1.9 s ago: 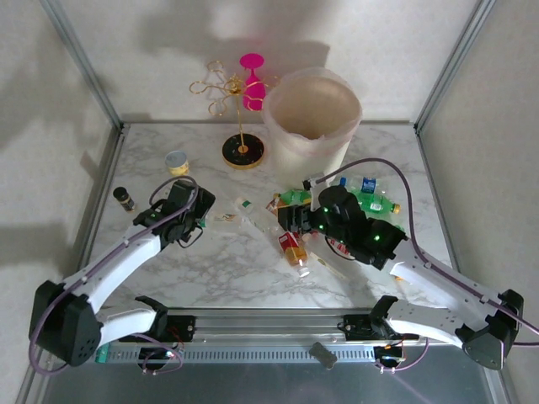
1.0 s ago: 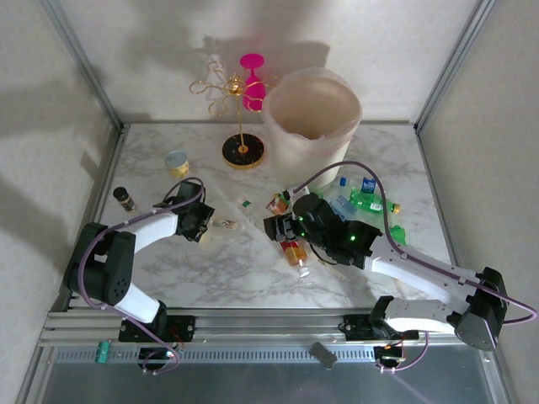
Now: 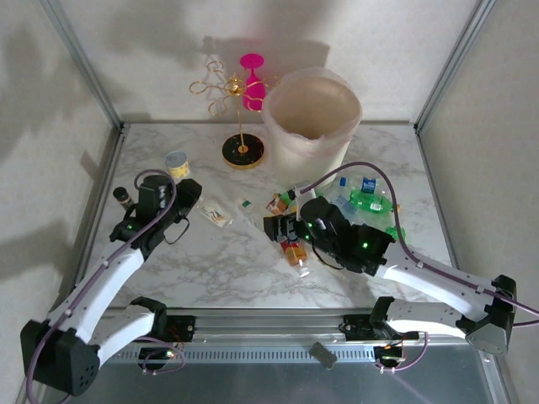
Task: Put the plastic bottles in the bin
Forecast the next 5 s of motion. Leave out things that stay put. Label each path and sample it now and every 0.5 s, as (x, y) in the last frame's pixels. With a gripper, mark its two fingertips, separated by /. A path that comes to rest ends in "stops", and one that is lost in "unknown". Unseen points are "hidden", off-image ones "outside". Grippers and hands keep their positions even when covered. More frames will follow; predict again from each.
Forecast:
clear bottle with green neck band: (211, 212) (223, 214) (236, 217) (242, 219) (256, 202) (293, 143) (318, 99) (308, 107) hidden hidden hidden
robot's left gripper: (191, 194)/(197, 185) (209, 185)/(215, 181) (229, 187)/(236, 184) (233, 189)/(240, 187) (220, 179)/(235, 177) (207, 179)/(225, 183) (214, 182)/(233, 186) (216, 183)/(236, 187) (215, 185)/(236, 189) (213, 187)/(234, 190) (211, 201)/(229, 201)
robot's right gripper: (267, 218)/(291, 210) (248, 218)/(271, 207) (230, 218)/(253, 205) (232, 220)/(247, 211) (241, 213)/(255, 205) (296, 130)/(313, 129) (312, 89)/(328, 91) (304, 110)/(321, 112) (296, 121)/(320, 123) (301, 106)/(326, 108) (304, 168)/(326, 166)

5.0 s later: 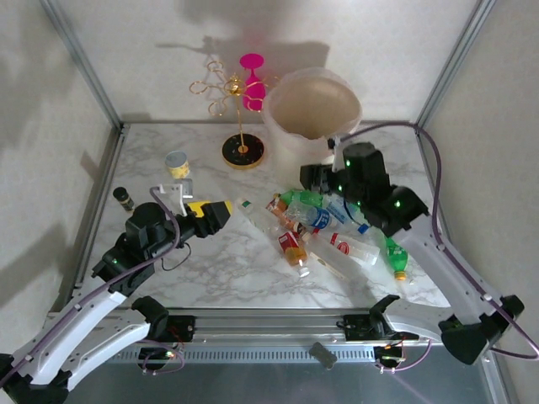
bottle with red and gold label: (293, 250) (293, 250) (293, 250) (292, 251) (291, 251) (289, 223) (295, 176) (312, 117) (314, 100) (315, 113) (316, 127)
clear bottle with cream label: (331, 260) (331, 260) (331, 260) (324, 265) (320, 268) stops
robot's left gripper: (211, 202)/(229, 202) (213, 233)/(227, 226) (211, 233)/(224, 226) (208, 235)/(222, 228) (208, 234)/(222, 227) (220, 217)/(233, 217) (227, 179)/(243, 182) (239, 158)/(256, 159) (244, 156)/(260, 156) (244, 167)/(261, 165) (240, 166)/(258, 165)
robot's right gripper: (304, 169)/(326, 167) (284, 229)/(305, 223) (281, 254)/(302, 243) (283, 253)/(299, 244) (279, 247)/(294, 240) (264, 233)/(278, 228) (283, 172)/(296, 170) (308, 98)/(321, 100) (305, 95)/(318, 98) (299, 114)/(319, 117) (297, 110)/(320, 113)

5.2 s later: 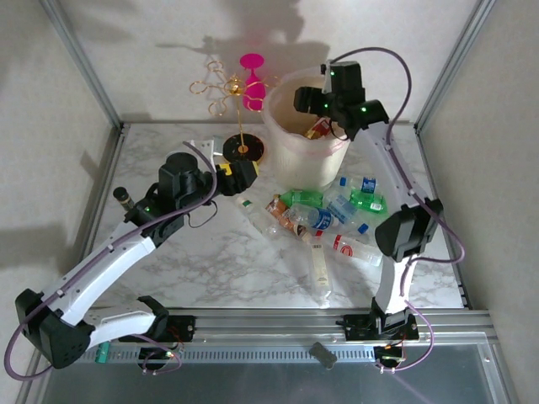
clear bottle with green neck band: (258, 216) (258, 216) (258, 216) (259, 216) (255, 215) (248, 213) (241, 211) (239, 205) (238, 200) (237, 200) (243, 192)
robot's left gripper: (237, 166)/(256, 164) (223, 183)/(241, 178) (224, 212)/(242, 196) (242, 213)/(262, 195) (244, 223)/(261, 208) (241, 224)/(254, 213) (233, 209)/(247, 199) (233, 195)/(245, 186) stops
robot's right gripper: (299, 98)/(323, 101) (292, 135)/(315, 133) (311, 191)/(333, 189) (323, 195)/(346, 194) (327, 199)/(350, 198) (325, 199)/(348, 198) (310, 203)/(331, 201) (267, 213)/(287, 209) (245, 208)/(263, 203) (241, 210)/(256, 206) (238, 216)/(250, 212)

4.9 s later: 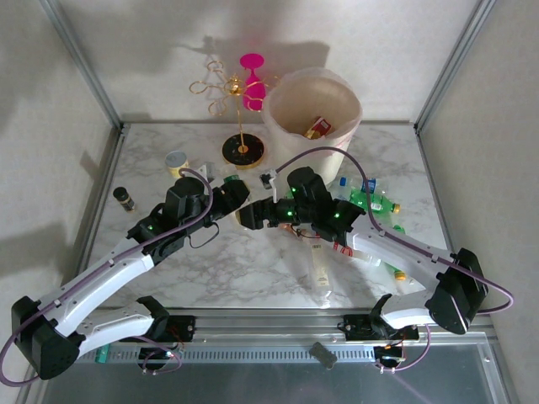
clear bottle with green neck band: (237, 199) (264, 163) (291, 127) (318, 91) (313, 102) (309, 109) hidden (314, 138) stops
robot's left gripper: (236, 193)/(247, 186) (233, 190)/(251, 181) (212, 176)/(231, 174) (219, 185)/(240, 184) (222, 187)/(243, 186) (222, 191)/(244, 190) (222, 191)/(244, 191) (217, 203)/(237, 198) (217, 217)/(237, 208) stops
robot's right gripper: (237, 216)/(251, 211) (241, 213)/(252, 208) (261, 190)/(275, 185) (310, 107)/(327, 107) (308, 112)/(324, 112) (301, 125)/(323, 125) (303, 117)/(328, 117) (309, 146)/(334, 145) (297, 232)/(321, 229) (308, 260)/(333, 259) (305, 263)/(325, 262)

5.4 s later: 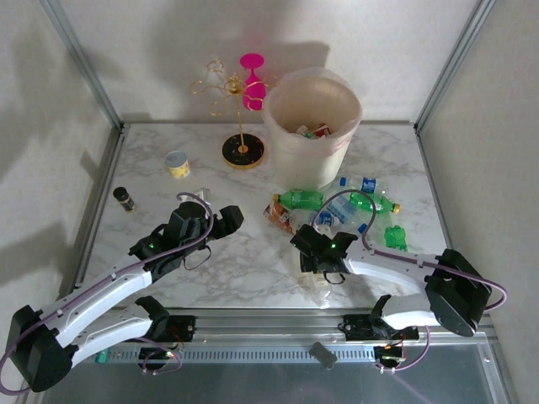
clear bottle with cream label: (318, 269) (317, 234) (316, 199) (317, 158) (328, 94) (321, 94) (309, 110) (298, 126) (294, 129) stops
robot's left gripper: (218, 219)/(239, 211) (216, 213)/(238, 206) (220, 206)/(241, 203) (227, 189)/(247, 188) (241, 168)/(258, 168) (240, 170)/(258, 170) (238, 179)/(258, 178) (233, 180)/(254, 178) (222, 183)/(242, 180) (222, 216)/(239, 210) (221, 218)/(239, 211)
robot's right gripper: (308, 262)/(324, 262) (304, 252)/(320, 251) (300, 228)/(316, 226) (310, 147)/(329, 145) (325, 73)/(342, 75) (308, 95)/(323, 96) (299, 118)/(317, 118) (297, 117)/(320, 117) (315, 98)/(340, 99) (331, 168)/(350, 174) (352, 229)/(361, 247)

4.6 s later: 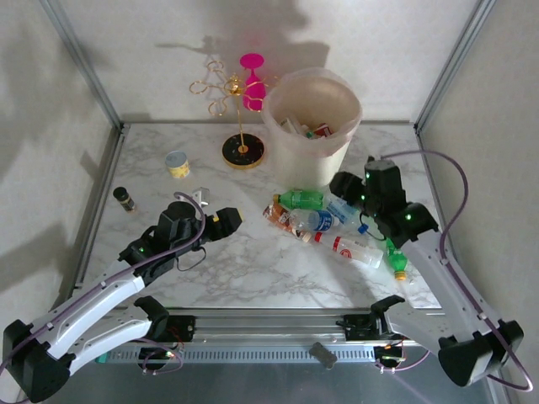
water bottle with red cap: (350, 249) (350, 249) (350, 249) (351, 246) (354, 238) (359, 212) (355, 168) (338, 126) (321, 83) (300, 109) (302, 118)
robot's left gripper: (221, 219)/(239, 213) (221, 218)/(238, 211) (219, 217)/(237, 211) (218, 217)/(237, 211) (219, 217)/(237, 211) (227, 202)/(244, 200) (228, 192)/(245, 192) (225, 184)/(244, 184) (224, 211)/(240, 203) stops
robot's right gripper: (336, 181)/(353, 190) (352, 235)/(361, 254) (351, 235)/(357, 259) (351, 239)/(356, 257) (356, 239)/(360, 254) (362, 203)/(368, 213) (360, 154)/(370, 160) (352, 78)/(366, 83) (320, 77)/(332, 80) (296, 110)/(309, 111) (290, 120)/(313, 120)

